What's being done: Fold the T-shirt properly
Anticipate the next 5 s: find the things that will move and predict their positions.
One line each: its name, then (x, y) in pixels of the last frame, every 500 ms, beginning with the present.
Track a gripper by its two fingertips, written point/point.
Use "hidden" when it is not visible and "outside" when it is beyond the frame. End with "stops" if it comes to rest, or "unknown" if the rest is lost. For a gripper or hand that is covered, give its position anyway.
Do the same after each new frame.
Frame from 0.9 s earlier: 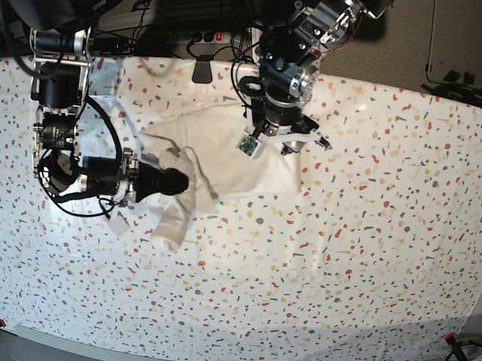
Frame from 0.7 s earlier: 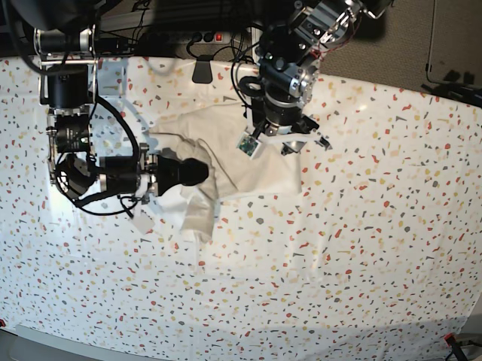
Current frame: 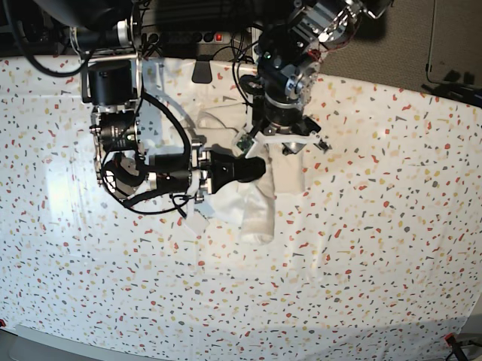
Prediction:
white T-shirt: (252, 164) (254, 162) (255, 160) (256, 161) (256, 162) (255, 167) (254, 171) (253, 176) (247, 183) stops
robot's left gripper: (288, 151)/(272, 138) (325, 185)/(306, 175) (373, 194)/(352, 190) (373, 194)/(352, 189) (297, 155)/(276, 146) (263, 118)/(243, 107) (271, 127)/(254, 115) (304, 164)/(289, 151) (314, 172)/(298, 160) (318, 183)/(302, 170) (327, 214)/(311, 203)
robot's right gripper: (256, 184)/(255, 184) (255, 184)/(254, 185) (277, 176)/(271, 179) (286, 189)/(280, 193) (222, 265)/(209, 268) (241, 237)/(226, 248) (222, 187)/(208, 197) (197, 168)/(185, 177) (201, 156)/(189, 166) (214, 147)/(202, 160) (185, 176)/(171, 187)

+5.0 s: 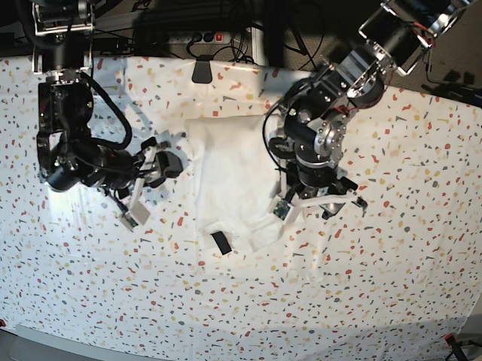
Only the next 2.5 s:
robot's left gripper: (327, 214)/(311, 203) (330, 230)/(309, 220) (403, 166)/(381, 157) (409, 66)/(390, 57) (388, 6)/outside (360, 3)/outside
robot's right gripper: (185, 176)/(171, 187) (113, 184)/(99, 188) (84, 102)/(69, 108) (100, 13)/(84, 17) outside outside

